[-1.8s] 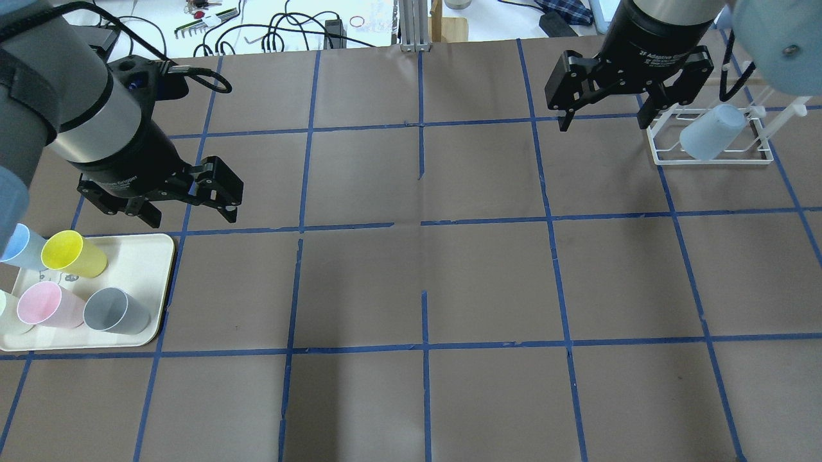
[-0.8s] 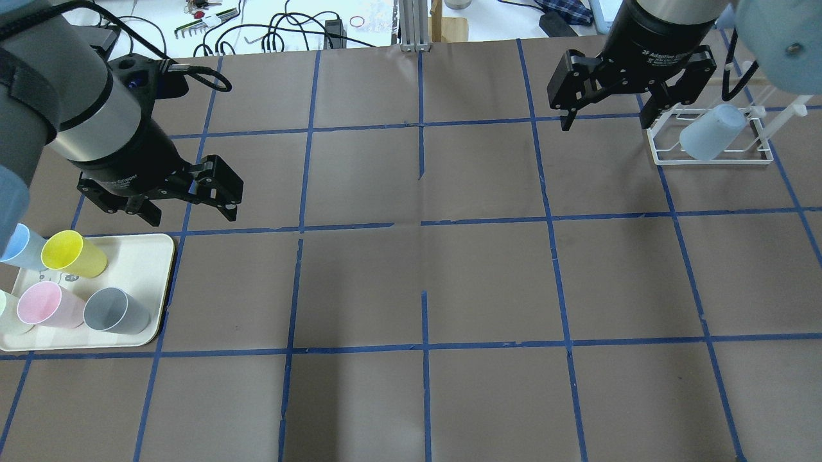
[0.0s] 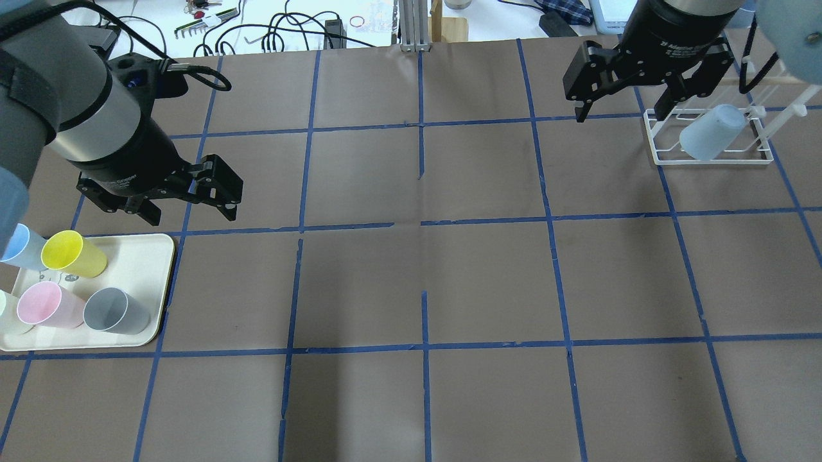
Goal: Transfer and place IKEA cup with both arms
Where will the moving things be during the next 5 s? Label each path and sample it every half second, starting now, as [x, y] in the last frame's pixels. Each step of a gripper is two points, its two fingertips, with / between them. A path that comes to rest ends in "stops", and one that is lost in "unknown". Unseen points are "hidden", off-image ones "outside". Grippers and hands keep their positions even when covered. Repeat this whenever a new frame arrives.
light blue cup: [712, 132] [712, 132] [712, 132] [712, 132] [712, 132] [712, 132] [712, 132] [712, 132] [714, 131] [737, 124] [732, 129]
robot's right gripper: [584, 116]/[657, 115] [680, 79]/[755, 82] [702, 86]/[770, 86] [709, 97]/[766, 91] [720, 112]/[762, 94] [714, 122]/[747, 98] [704, 132]/[734, 109] [702, 135]/[728, 115] [705, 132]/[726, 117] [729, 119]/[752, 102] [732, 124]/[756, 109]

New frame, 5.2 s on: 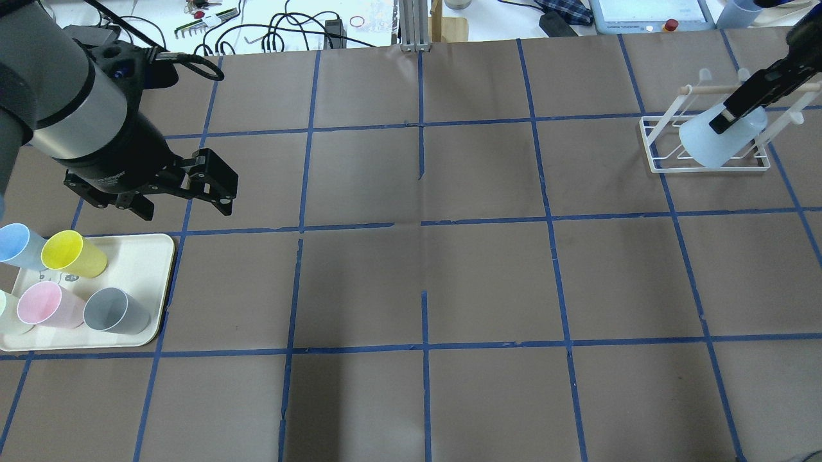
light blue cup: [722, 133] [655, 160] [597, 151] [542, 122] [471, 105] [419, 98] [384, 100] [350, 101] [341, 104] stops
robot's left gripper: [150, 214]/[223, 209] [150, 214]/[220, 209] [169, 191]/[226, 172] [235, 166]/[275, 130] [288, 135]/[307, 81] [316, 112]/[312, 43] [319, 90]/[305, 12] [327, 87]/[310, 7] [332, 107]/[319, 31] [338, 86]/[334, 55] [337, 78]/[336, 71]
robot's right gripper: [715, 128]/[739, 117] [652, 146]/[670, 155] [598, 126]/[606, 158] [546, 93]/[550, 137] [474, 73]/[480, 122] [405, 57]/[415, 113] [384, 56]/[394, 112] [356, 67]/[368, 123] [346, 69]/[359, 125] stops

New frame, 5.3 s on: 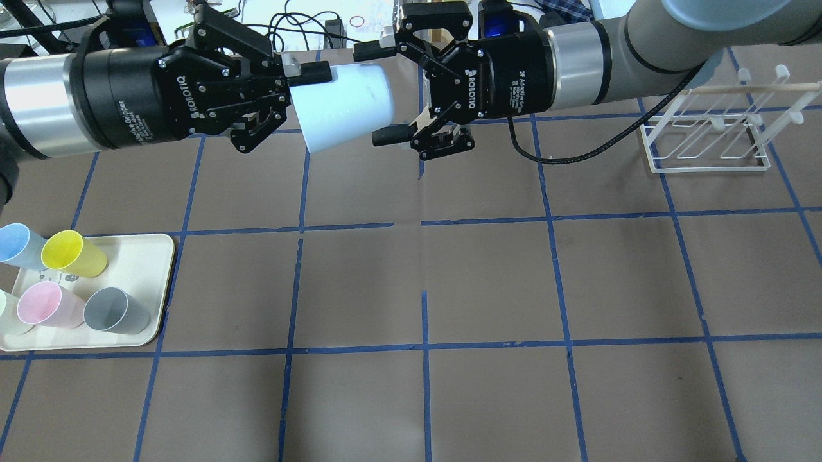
light blue cup: [343, 105] [328, 127] [285, 141] [239, 154] [193, 167] [168, 188] [143, 208] [118, 211] [108, 214] [102, 216] [91, 217]
robot's left gripper: [334, 76]/[333, 71] [324, 98]/[324, 94] [259, 116]/[260, 113] [215, 126]/[217, 124] [197, 145]/[198, 143] [180, 173]/[182, 171] [159, 196]/[161, 195] [132, 198]/[134, 197] [127, 201]/[129, 200] [119, 208]/[122, 208] [109, 205]/[111, 205]
robot's right gripper: [350, 57]/[367, 133] [386, 43]/[400, 123] [476, 79]/[490, 143] [517, 139]/[542, 178] [557, 175]/[597, 193] [569, 176]/[625, 179] [541, 147]/[605, 144] [538, 122]/[606, 119] [534, 118]/[603, 114] [523, 118]/[590, 114] [524, 119]/[591, 114]

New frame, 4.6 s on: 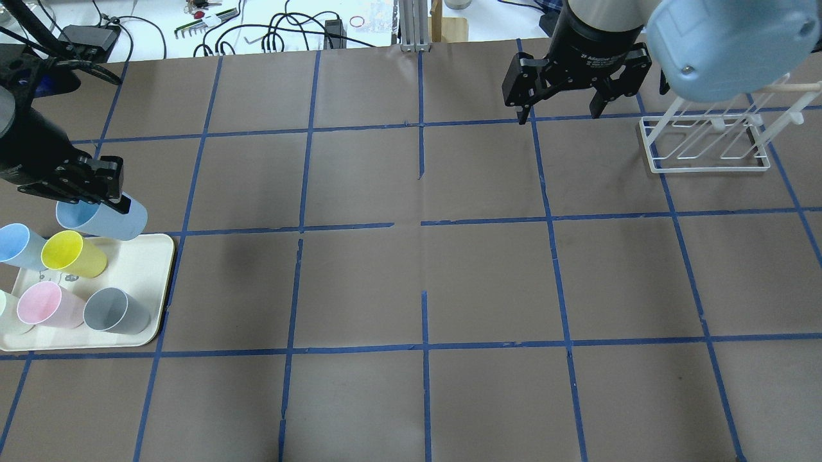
light blue cup: [101, 217] [89, 218] [83, 219] [91, 224] [102, 231] [115, 240] [122, 248] [125, 254] stops
robot's left gripper: [118, 208]/[121, 208] [104, 206]/[107, 206] [94, 213]/[96, 213] [101, 218]/[103, 218] [112, 226]/[114, 226] [124, 235]/[126, 235] [133, 244]/[135, 244] [132, 250]/[135, 250] [114, 239]/[147, 237] [98, 216]/[146, 214] [121, 190]/[179, 190]

